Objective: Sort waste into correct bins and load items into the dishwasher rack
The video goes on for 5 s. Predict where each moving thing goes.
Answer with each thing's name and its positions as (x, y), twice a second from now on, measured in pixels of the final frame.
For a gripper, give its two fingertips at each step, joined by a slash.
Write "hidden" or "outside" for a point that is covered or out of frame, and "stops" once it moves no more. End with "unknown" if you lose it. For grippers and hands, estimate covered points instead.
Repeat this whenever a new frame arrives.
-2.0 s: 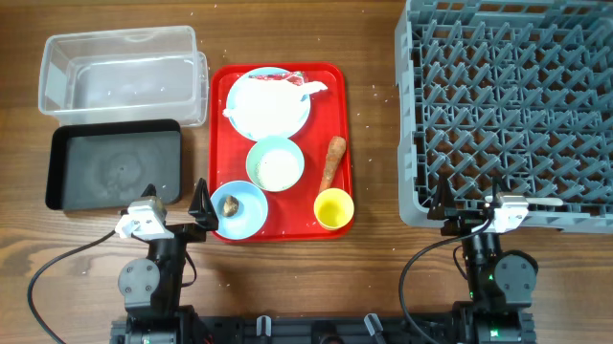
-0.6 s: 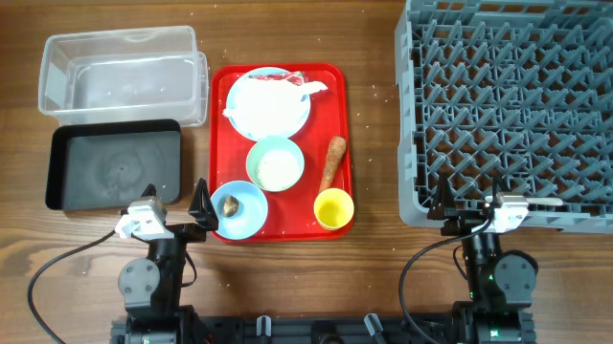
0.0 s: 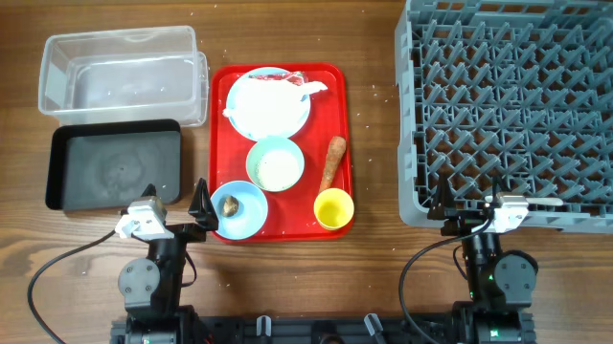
robot's left gripper: (154, 186)/(201, 181) (154, 186)/(201, 181) (154, 186)/(201, 181) (154, 186)/(201, 181) (152, 184)/(199, 179) (145, 180)/(194, 174) (142, 167)/(191, 160) (138, 175)/(189, 166) (128, 171)/(182, 162) (138, 132)/(193, 117) (222, 128)/(263, 117)
robot's right gripper: (443, 174)/(494, 175) (443, 174)/(494, 175) (444, 174)/(494, 174) (448, 170)/(500, 170) (448, 170)/(503, 167) (445, 170)/(502, 163) (449, 169)/(509, 161) (441, 145)/(502, 129) (437, 137)/(495, 119) (432, 137)/(486, 121) (419, 138)/(466, 130)

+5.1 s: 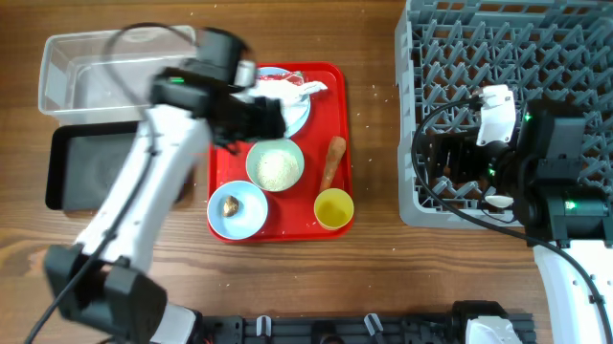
green bowl: (275, 163) (275, 163) (275, 163) (275, 163) (275, 155) (258, 148) (180, 148) (146, 143) (112, 137) (85, 133) (82, 135)
white rice: (278, 169) (278, 169) (278, 169) (278, 169) (277, 161) (258, 153) (180, 154) (154, 162) (127, 171) (105, 178) (105, 178)
robot's left gripper: (244, 135)/(287, 130) (288, 157)/(307, 160) (295, 163)/(308, 165) (301, 167)/(308, 169) (304, 162)/(304, 162) (292, 140)/(292, 140) (178, 126)/(178, 126) (113, 138)/(113, 137) (85, 132)/(85, 132) (58, 125)/(58, 125) (58, 126)/(58, 126)

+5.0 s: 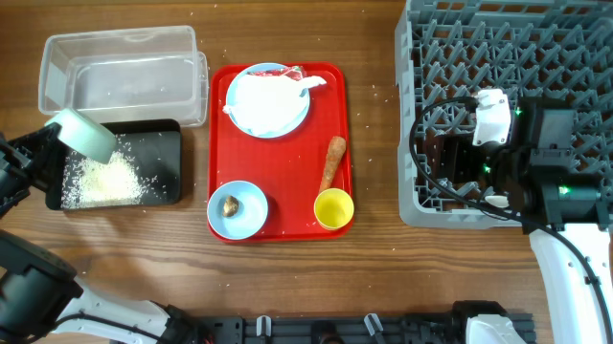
green bowl: (82, 135) (124, 113) (189, 132) (254, 151) (289, 161) stops
light blue bowl: (238, 209) (238, 209) (238, 209) (238, 209) (238, 209) (238, 207) (228, 196) (182, 149) (138, 127) (117, 129) (99, 135)
brown food scrap: (230, 205) (230, 205) (230, 205) (230, 205) (230, 205) (231, 204) (231, 204) hidden (140, 137) hidden (93, 174)
robot's left gripper: (58, 126)/(58, 126) (116, 101)/(116, 101) (273, 124)/(273, 124) (305, 163)/(318, 167) (271, 176)/(294, 179) (266, 215)/(277, 216) (267, 208)/(267, 208) (201, 129)/(201, 129) (139, 114)/(139, 113) (111, 112)/(111, 112) (78, 122)/(78, 122)

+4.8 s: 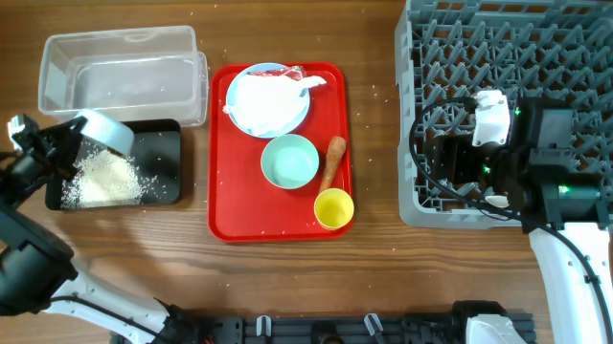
light blue bowl: (103, 131) (99, 136) (134, 128) (215, 163) (231, 183) (240, 195) stops
crumpled white napkin: (270, 102) (270, 102) (270, 102) (270, 102) (270, 102) (270, 102) (270, 102) (270, 102) (268, 105) (262, 90) (181, 59)
robot's left gripper: (85, 120)/(85, 120) (79, 129)/(79, 129) (146, 108)/(146, 108) (247, 162)/(247, 162) (257, 192)/(266, 191) (245, 185)/(276, 181) (240, 54)/(290, 42) (253, 89)/(292, 75) (265, 96)/(275, 92) (266, 86)/(266, 86) (164, 22)/(165, 22)

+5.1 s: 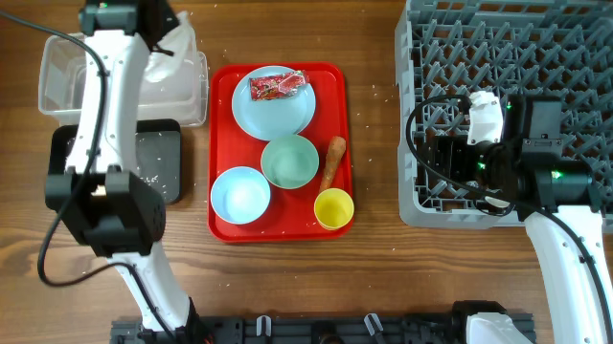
crumpled white napkin: (161, 53) (131, 78) stops
red wrapper: (278, 85) (278, 85) (278, 85) (278, 85) (278, 85) (278, 85) (278, 85) (279, 87) (282, 88) (262, 98) (254, 103)
robot's left gripper: (146, 24)/(146, 23) (104, 55)/(145, 31) (90, 33)/(135, 17) (106, 41)/(146, 33) (201, 24)/(244, 25) (248, 65)/(284, 79) (257, 69)/(291, 86) (270, 84)/(290, 94) (287, 98)/(287, 98) (279, 63)/(279, 63) (241, 58)/(252, 59)

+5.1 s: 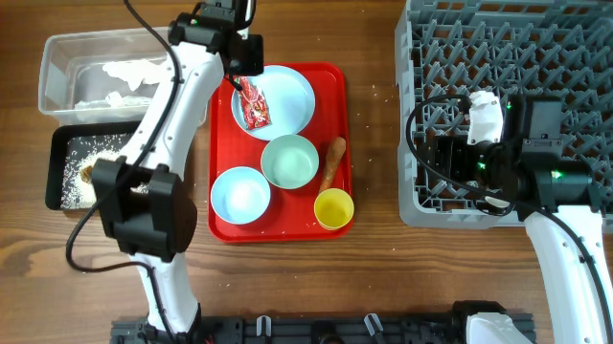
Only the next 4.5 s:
red wrapper: (253, 103) (253, 103) (257, 104) (254, 94) (217, 86) (169, 80) stops
robot's left gripper: (238, 62)/(255, 63) (249, 97)/(271, 93) (246, 109)/(274, 104) (259, 109)/(259, 109) (166, 30)/(166, 30) (122, 75)/(162, 51) (173, 91)/(217, 69) (272, 103)/(318, 102) (316, 133)/(348, 144) (319, 135)/(344, 149)

